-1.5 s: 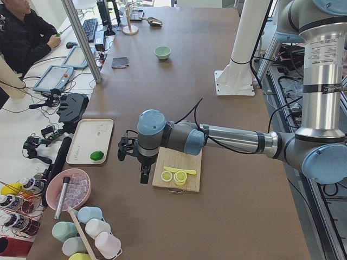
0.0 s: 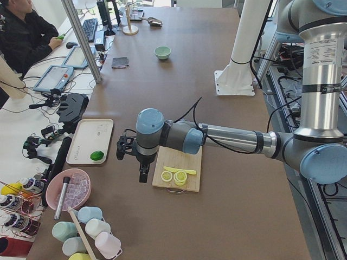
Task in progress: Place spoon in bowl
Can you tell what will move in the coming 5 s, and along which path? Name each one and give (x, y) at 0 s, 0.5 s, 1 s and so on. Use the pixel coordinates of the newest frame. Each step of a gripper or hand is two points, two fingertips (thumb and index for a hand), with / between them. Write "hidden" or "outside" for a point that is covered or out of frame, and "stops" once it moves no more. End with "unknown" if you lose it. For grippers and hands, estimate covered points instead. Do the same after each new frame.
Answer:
hand on the left: outside outside outside (35, 40)/(31, 45) (33, 27)/(29, 28) (32, 14)/(28, 12) (31, 6)/(26, 3) (30, 7)/(26, 3) (30, 7)/(26, 4) (30, 7)/(27, 4) (30, 10)/(27, 7)
robot's left gripper: (143, 180)/(146, 161) (142, 179)/(145, 160) (141, 177)/(144, 158) (134, 166)/(139, 148) (131, 156)/(138, 139) (130, 152)/(135, 134) (131, 152)/(136, 134) (131, 151)/(136, 133) (130, 149)/(135, 132) stops
robot's right gripper: (175, 5)/(175, 1) (175, 5)/(175, 0) (175, 5)/(175, 0) (173, 4)/(172, 0) (171, 6)/(170, 4) (167, 15)/(165, 12) (165, 26)/(164, 24) (165, 37)/(165, 34) (164, 47)/(164, 43) (165, 51)/(165, 47) (165, 52)/(165, 51)

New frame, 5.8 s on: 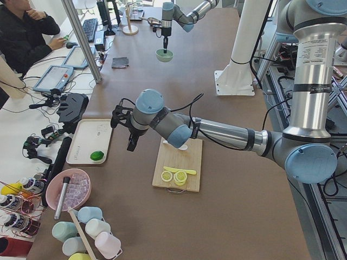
green bowl: (164, 55) (164, 63) (164, 71) (162, 78) stops
robot's left gripper: (130, 147)/(135, 130) (130, 149)/(135, 131) (130, 149)/(135, 131) (129, 148)/(135, 131) (131, 142)/(136, 126) (141, 132)/(146, 117) (155, 135)/(160, 121) (164, 142)/(169, 129) (166, 146)/(170, 135) (166, 148)/(171, 137) (167, 147)/(171, 138)
robot's right gripper: (165, 55)/(165, 55) (164, 67)/(164, 67) (163, 72)/(163, 72) (163, 75)/(163, 73) (160, 71)/(160, 67) (156, 56)/(156, 53) (153, 49)/(154, 46) stops

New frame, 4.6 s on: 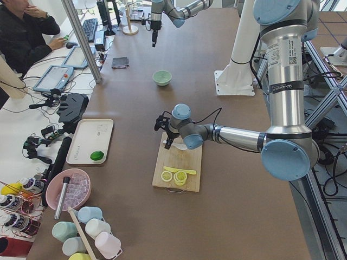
white spoon: (176, 145) (176, 145) (176, 145) (176, 143) (176, 142) (173, 128) (169, 109) (164, 90) (159, 71) (158, 72) (158, 76)
robot's left gripper: (167, 148)/(171, 137) (168, 147)/(171, 138) (168, 147)/(171, 140) (169, 147)/(171, 141) (169, 144)/(170, 141) (168, 130)/(169, 128) (157, 98)/(158, 96) (156, 79)/(156, 76) (155, 71)/(155, 69) (154, 74)/(155, 72) (156, 76)/(156, 74)

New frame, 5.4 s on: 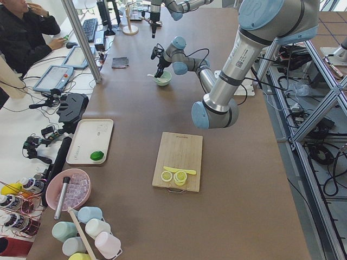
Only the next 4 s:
robot's left gripper: (155, 78)/(158, 68) (151, 79)/(155, 69) (139, 90)/(143, 79) (125, 125)/(133, 113) (121, 168)/(129, 151) (137, 181)/(142, 162) (143, 186)/(148, 166) stops
robot's right gripper: (153, 40)/(153, 36) (156, 27)/(154, 23) (161, 12)/(159, 7) (167, 6)/(165, 0) (168, 7)/(168, 2) (169, 8)/(169, 4) stops

